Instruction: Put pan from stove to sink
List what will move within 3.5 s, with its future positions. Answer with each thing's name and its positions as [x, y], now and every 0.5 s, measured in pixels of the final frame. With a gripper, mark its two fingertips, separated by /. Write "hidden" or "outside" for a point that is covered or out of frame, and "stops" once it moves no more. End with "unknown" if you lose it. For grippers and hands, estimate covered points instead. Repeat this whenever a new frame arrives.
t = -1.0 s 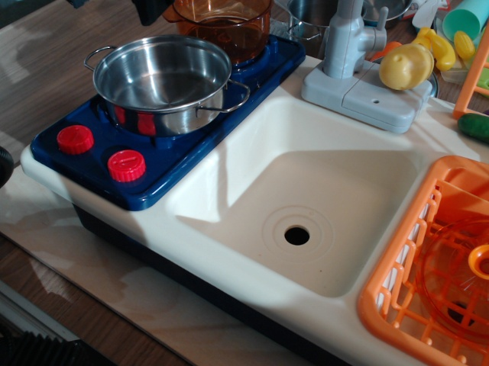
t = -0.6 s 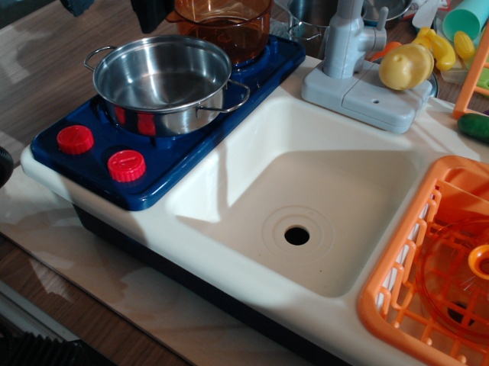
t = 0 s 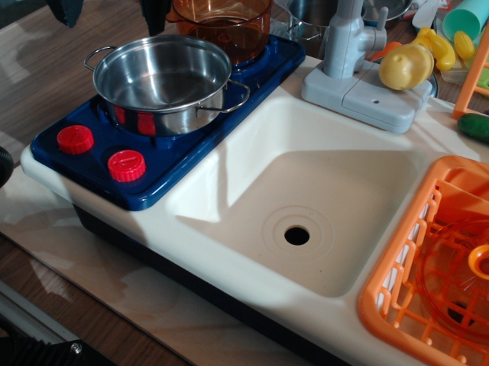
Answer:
silver pan: [163, 85] [163, 85] [163, 85] [173, 84] [171, 88] [223, 101] [290, 110] [305, 140]
black robot gripper: [72, 27]/[154, 35] [74, 58]/[159, 48] [96, 117]/[176, 89] [115, 147]/[184, 111] [120, 151]/[163, 120] [164, 148]/[181, 131] [226, 159]/[243, 143] [243, 170]/[272, 156]

